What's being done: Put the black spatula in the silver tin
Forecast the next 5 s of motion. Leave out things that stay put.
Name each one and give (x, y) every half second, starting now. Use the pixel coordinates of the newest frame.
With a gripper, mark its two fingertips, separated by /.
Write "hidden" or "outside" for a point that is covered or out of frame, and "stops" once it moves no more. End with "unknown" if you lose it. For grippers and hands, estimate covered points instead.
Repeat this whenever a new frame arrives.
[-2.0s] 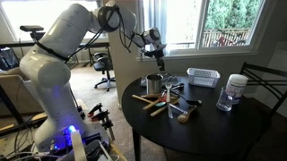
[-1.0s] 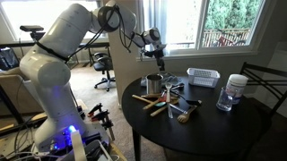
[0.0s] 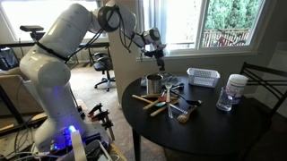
gripper: (162, 71)/(164, 71) (162, 71)/(164, 71) (162, 71)/(164, 71) (163, 68)/(165, 65) (167, 70)/(170, 68) (171, 76)/(176, 74) (171, 76)/(175, 74) (171, 76)/(175, 74) (171, 78)/(176, 75) (174, 86)/(180, 82) (172, 95)/(179, 91)

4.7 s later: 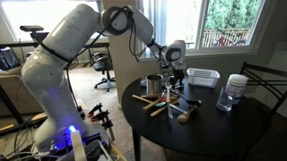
gripper: (174, 89)/(180, 85) (172, 97)/(180, 93) (175, 99)/(182, 96) (176, 100)/(182, 97) (181, 96)/(183, 95) (184, 87)/(185, 87) (181, 90)/(185, 88) (178, 96)/(185, 92) (178, 100)/(185, 97) (180, 102)/(183, 100) (183, 100)/(184, 99)

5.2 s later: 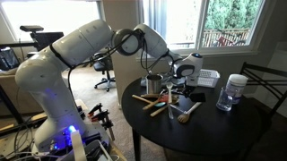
black spatula: (187, 94) (192, 88) (194, 87) (195, 86) (198, 82) (201, 76) (196, 80) (190, 85) (186, 87) stops
wooden fork: (188, 113) (189, 113) (190, 113) (192, 115) stops
pale wooden spoon: (170, 92) (177, 91) (180, 95) (181, 98) (184, 98) (184, 103) (184, 103) (182, 104) stops
gripper: (186, 98)/(187, 97) (195, 90)/(196, 89) (197, 89)/(198, 88) (197, 88)/(198, 88) (199, 84)/(200, 83) (202, 79)/(202, 78) (198, 84)/(199, 83) (192, 87)/(192, 87) (188, 91)/(188, 90) (185, 92)/(185, 92) (182, 93)/(182, 93)

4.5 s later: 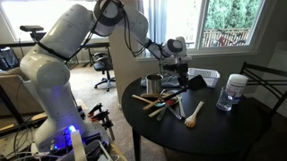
black spatula: (184, 89) (184, 88) (185, 87) (185, 85) (186, 81) (187, 76) (187, 71) (180, 63) (174, 59) (168, 63) (164, 66)
gripper: (185, 92)/(185, 92) (182, 93)/(183, 93) (180, 90)/(181, 90) (183, 88)/(184, 88) (184, 82)/(185, 82) (192, 76)/(192, 76) (186, 74)/(186, 74) (181, 63)/(181, 62) (176, 61)/(176, 60) (171, 64)/(171, 63) (167, 67)/(167, 67)

